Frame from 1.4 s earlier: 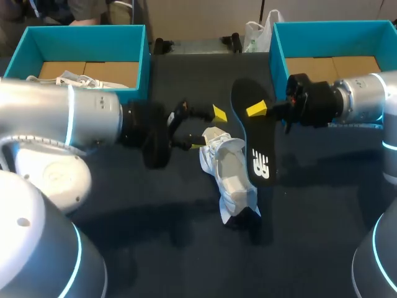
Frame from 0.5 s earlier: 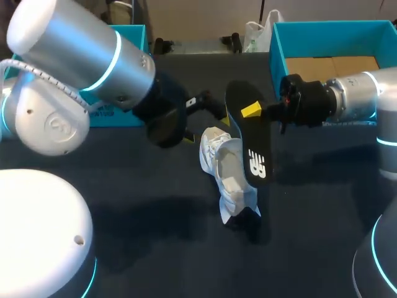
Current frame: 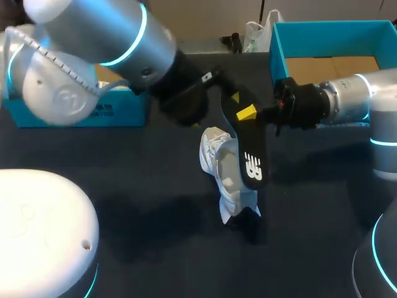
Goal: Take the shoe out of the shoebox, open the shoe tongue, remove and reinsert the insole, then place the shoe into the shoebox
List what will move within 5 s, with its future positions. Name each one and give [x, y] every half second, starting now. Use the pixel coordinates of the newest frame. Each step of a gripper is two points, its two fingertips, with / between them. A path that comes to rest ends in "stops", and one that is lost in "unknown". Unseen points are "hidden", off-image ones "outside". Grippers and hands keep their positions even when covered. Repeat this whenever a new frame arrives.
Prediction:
black insole with white logo: [247, 136] [245, 135] [244, 134] [244, 133] [247, 132] [249, 130] [250, 129] [251, 129] [256, 129] [261, 129] [263, 129]
robot's left gripper: [235, 100]/[201, 121] [245, 88]/[210, 107] [253, 87]/[217, 101] [254, 90]/[219, 99] [255, 79]/[218, 83] [260, 82]/[223, 85] [266, 83]/[228, 87] [270, 86]/[231, 91] [252, 91]/[212, 98] [235, 82]/[197, 97] [219, 72]/[185, 94]
robot's right gripper: [238, 119]/[238, 121] [234, 122]/[234, 123] [231, 121]/[231, 122] [233, 119]/[233, 120] [237, 119]/[237, 120] [240, 115]/[239, 116] [242, 115]/[242, 116] [242, 115]/[242, 116] [249, 116]/[249, 117] [254, 113]/[253, 114] [255, 114]/[255, 115]

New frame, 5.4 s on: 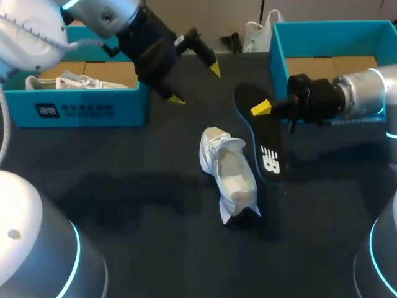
black insole with white logo: [261, 131] [260, 126] [261, 125] [259, 128] [254, 128] [241, 127] [237, 126] [236, 126] [237, 127] [228, 130] [223, 131]
robot's left gripper: [217, 76]/[186, 100] [215, 79]/[193, 106] [213, 78]/[201, 107] [216, 79]/[209, 108] [217, 85]/[216, 112] [226, 91]/[226, 110] [232, 93]/[232, 103] [235, 97]/[235, 102] [235, 100]/[235, 102] [226, 103]/[226, 105] [221, 110]/[221, 112]
robot's right gripper: [253, 115]/[252, 116] [252, 110]/[252, 112] [254, 110]/[253, 111] [253, 112]/[252, 114] [246, 112]/[246, 113] [232, 111]/[232, 112] [228, 111]/[228, 112] [227, 110]/[227, 111] [228, 109]/[228, 114] [248, 107]/[247, 133] [268, 108]/[268, 129]

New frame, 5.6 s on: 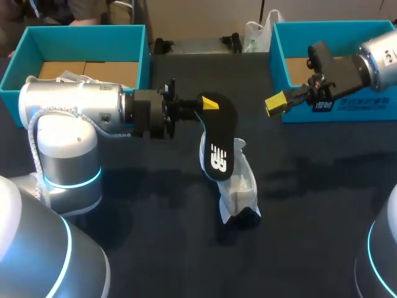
black insole with white logo: [218, 133] [218, 134] [218, 134] [218, 134] [215, 136] [211, 139] [210, 141] [212, 151] [218, 171] [231, 178] [231, 178]
robot's left gripper: [218, 108]/[218, 110] [218, 108]/[218, 110] [218, 108]/[218, 110] [218, 109]/[218, 111] [213, 116]/[213, 119] [216, 128]/[216, 130] [216, 129]/[216, 131] [221, 141]/[221, 143] [226, 161]/[227, 164] [236, 169]/[236, 171] [235, 169]/[235, 171]
robot's right gripper: [267, 108]/[268, 113] [271, 115]/[272, 108] [271, 122]/[274, 100] [277, 132]/[277, 103] [284, 142]/[276, 108] [285, 156]/[274, 121] [285, 155]/[274, 120] [284, 161]/[273, 127] [283, 172]/[273, 138] [281, 178]/[272, 145] [271, 178]/[262, 146]

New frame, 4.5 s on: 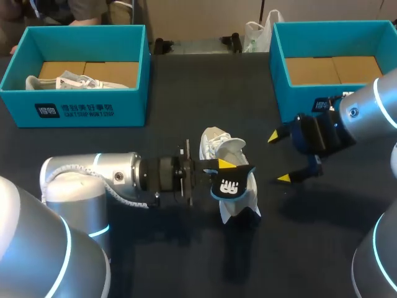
black insole with white logo: [231, 178] [231, 178] [233, 179] [235, 180] [237, 181] [239, 183] [241, 185] [242, 187] [243, 188] [242, 185] [240, 179]
robot's left gripper: [236, 169]/[236, 171] [235, 169]/[235, 171] [228, 167]/[229, 169] [233, 168]/[234, 171] [239, 174]/[239, 176] [240, 179]/[240, 181] [241, 179]/[241, 181] [242, 178]/[242, 180] [240, 168]/[241, 181] [236, 173]/[236, 184] [235, 181]/[235, 183]
robot's right gripper: [281, 178]/[272, 145] [271, 178]/[262, 146] [263, 180]/[255, 148] stops

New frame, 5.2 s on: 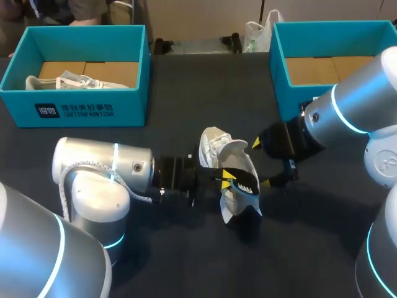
black insole with white logo: [239, 178] [236, 178] [236, 180] [236, 176] [235, 173] [236, 174] [236, 175] [233, 171] stops
robot's left gripper: [234, 181]/[234, 182] [235, 176]/[235, 183] [237, 174]/[236, 187] [240, 181]/[240, 183] [237, 179]/[237, 181] [242, 169]/[240, 186] [239, 172]/[238, 187] [234, 181]/[234, 182] [241, 174]/[240, 183] [239, 184]/[239, 185] [240, 179]/[239, 183]

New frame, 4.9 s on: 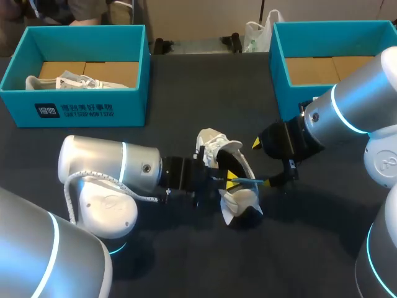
robot's left gripper: [238, 181]/[238, 183] [244, 180]/[243, 184] [240, 184]/[240, 185] [243, 179]/[242, 185] [242, 187]/[242, 188] [240, 185]/[239, 186] [237, 175]/[235, 186] [226, 170]/[223, 184] [226, 157]/[213, 180] [234, 139]/[207, 165] [232, 127]/[201, 148]
robot's right gripper: [264, 183]/[257, 151] [264, 183]/[256, 151] [264, 183]/[256, 151] [264, 183]/[256, 151] [264, 183]/[256, 151] [264, 183]/[256, 151] [264, 183]/[256, 151] [264, 183]/[256, 151] [264, 183]/[257, 151] [277, 175]/[269, 143] [300, 161]/[287, 130]

